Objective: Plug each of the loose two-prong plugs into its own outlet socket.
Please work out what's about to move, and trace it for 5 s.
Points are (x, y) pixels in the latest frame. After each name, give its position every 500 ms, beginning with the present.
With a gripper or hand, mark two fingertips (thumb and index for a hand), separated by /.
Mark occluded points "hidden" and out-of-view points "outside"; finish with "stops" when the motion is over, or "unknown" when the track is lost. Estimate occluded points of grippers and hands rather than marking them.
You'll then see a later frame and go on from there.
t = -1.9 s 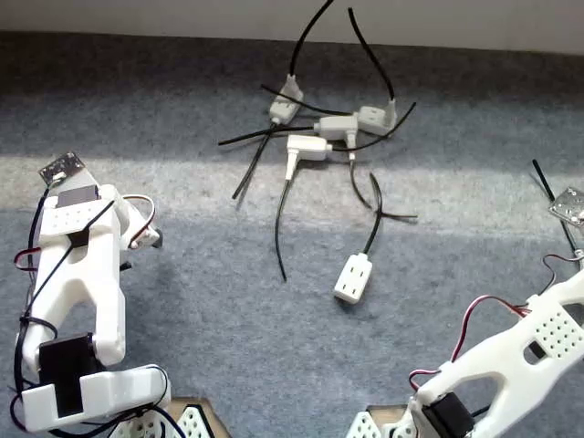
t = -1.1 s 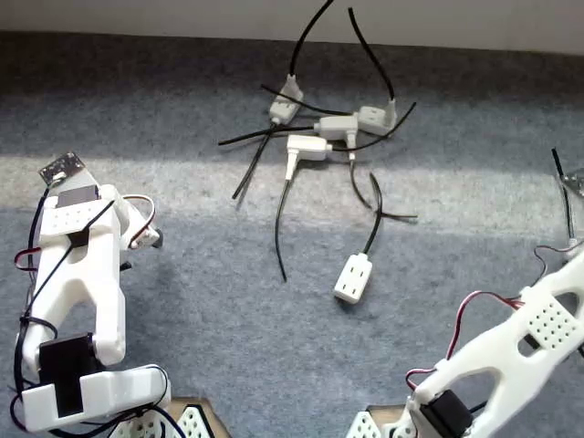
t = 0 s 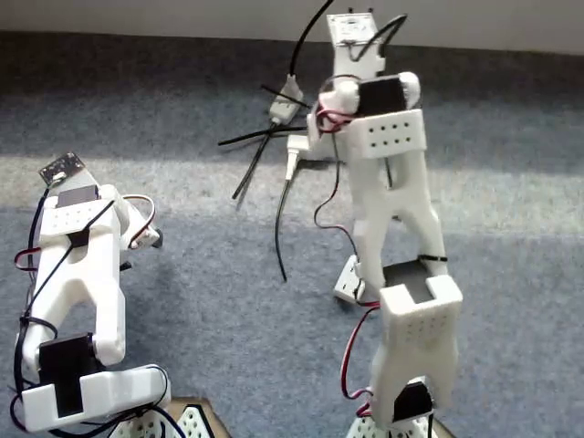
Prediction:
white two-prong plug with black cord: hidden hidden (245, 285) (245, 285) (245, 285) (245, 285) (245, 285) (245, 285) (247, 273) (248, 257) (276, 166)
left gripper: (129, 266)/(159, 242) (104, 273)/(129, 246) (99, 278)/(122, 250) (177, 270)/(209, 256) (216, 273)/(252, 267) (228, 284)/(265, 282) (234, 288)/(266, 287) (235, 288)/(258, 286) (237, 278)/(256, 277) (238, 266)/(256, 266) (267, 176)/(286, 170)
right gripper: (347, 172)/(363, 170) (287, 199)/(310, 193) (269, 221)/(296, 213) (412, 220)/(437, 222) (476, 226)/(498, 232) (487, 237)/(507, 243) (488, 245)/(506, 251) (481, 252)/(499, 258) (480, 254)/(497, 259) (480, 254)/(497, 259) (447, 244)/(463, 246)

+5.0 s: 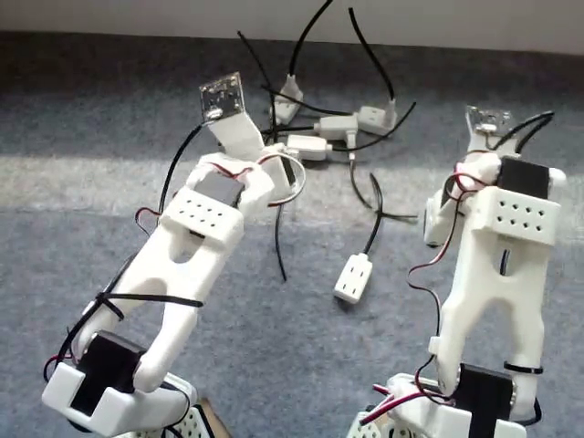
white two-prong plug with black cord: (276, 166) (269, 171) (262, 175) (269, 184) (292, 202) (288, 206) (284, 208) (283, 206) (285, 207) (290, 216) (291, 226)
left gripper: (267, 176)/(286, 170) (264, 183)/(281, 175) (260, 191)/(276, 180) (273, 206)/(292, 196) (292, 224)/(311, 217) (291, 219)/(309, 208) (291, 214)/(307, 200) (293, 214)/(310, 200) (297, 216)/(316, 202) (304, 225)/(322, 211) (305, 234)/(322, 221)
right gripper: (447, 244)/(463, 246) (381, 254)/(395, 252) (316, 265)/(328, 257) (298, 255)/(307, 250) (281, 253)/(290, 245) (284, 234)/(293, 227) (289, 219)/(297, 213) (302, 221)/(310, 217) (309, 223)/(316, 220) (313, 223)/(320, 219) (320, 221)/(329, 216)

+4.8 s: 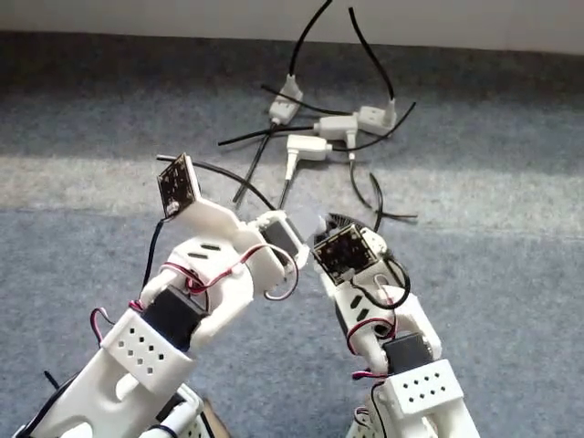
white two-prong plug with black cord: (290, 225) (291, 228) (292, 231) (294, 236) (295, 236) (299, 216) (320, 219) (343, 240) (367, 260) (364, 262) (360, 264)
left gripper: (305, 234)/(322, 220) (305, 235)/(322, 222) (305, 237)/(322, 223) (307, 240)/(323, 226) (305, 235)/(325, 216) (298, 220)/(321, 205) (311, 232)/(330, 228) (332, 249)/(351, 250) (354, 267)/(372, 272) (351, 269)/(370, 273) (349, 271)/(367, 275)
right gripper: (321, 220)/(329, 215) (319, 223)/(327, 218) (317, 225)/(326, 221) (316, 228)/(325, 224) (331, 237)/(339, 233) (376, 251)/(384, 248) (429, 272)/(438, 272) (463, 314)/(471, 316) (496, 355)/(504, 360) stops

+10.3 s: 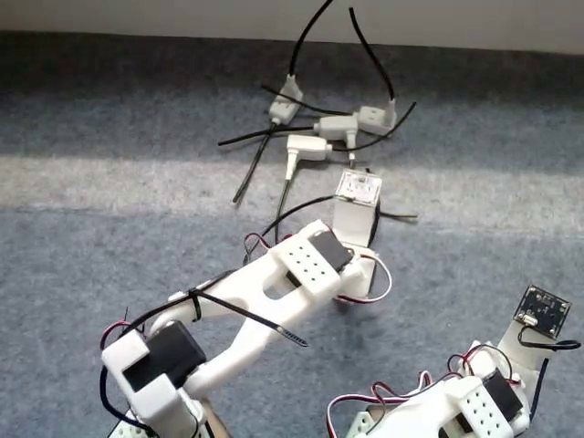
white two-prong plug with black cord: (354, 267) (362, 261) (360, 253) (362, 258) (357, 212) (347, 133) (314, 114) (300, 101) (289, 113) (276, 121) (273, 122)
white outlet socket with black cord: (354, 275) (356, 275) (352, 274) (355, 275) (352, 227) (345, 145) (316, 118) (307, 102) (296, 112) (292, 117) (292, 117)
left gripper: (343, 273)/(361, 276) (348, 271)/(367, 276) (350, 268)/(372, 274) (354, 273)/(376, 278) (349, 225)/(370, 229) (338, 142)/(358, 143) (305, 111)/(326, 113) (292, 96)/(316, 98) (282, 96)/(317, 109) (241, 68)/(281, 80) (203, 12)/(251, 14)
human hand: outside outside outside outside outside outside (114, 436)/(142, 423) (58, 433)/(96, 432) (31, 433)/(66, 434) outside outside

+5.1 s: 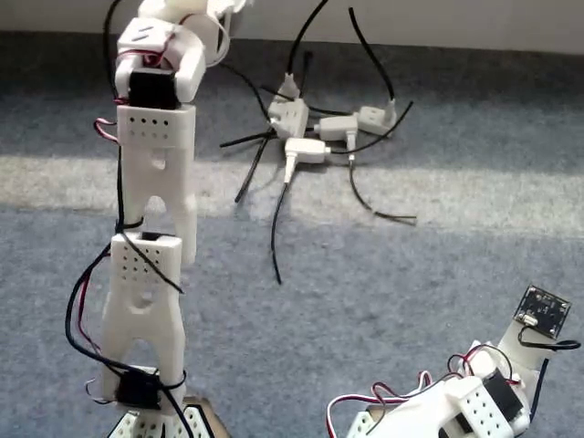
white two-prong plug with black cord: (273, 122) (273, 122) (271, 124) (266, 133) stops
left gripper: (196, 0)/(246, 0) (99, 5)/(173, 9) (56, 72)/(140, 76) (106, 221)/(168, 224) (153, 266)/(198, 266) (188, 306)/(224, 313) (181, 311)/(216, 317) (173, 310)/(209, 314) stops
right gripper: (495, 354)/(502, 359) (472, 342)/(480, 346) (451, 305)/(460, 307) (399, 293)/(408, 292) (389, 322)/(398, 321) (390, 325)/(399, 325) (394, 327)/(403, 327) (395, 328)/(404, 328) (395, 323)/(405, 323) (393, 303)/(404, 303) (387, 304)/(398, 303)

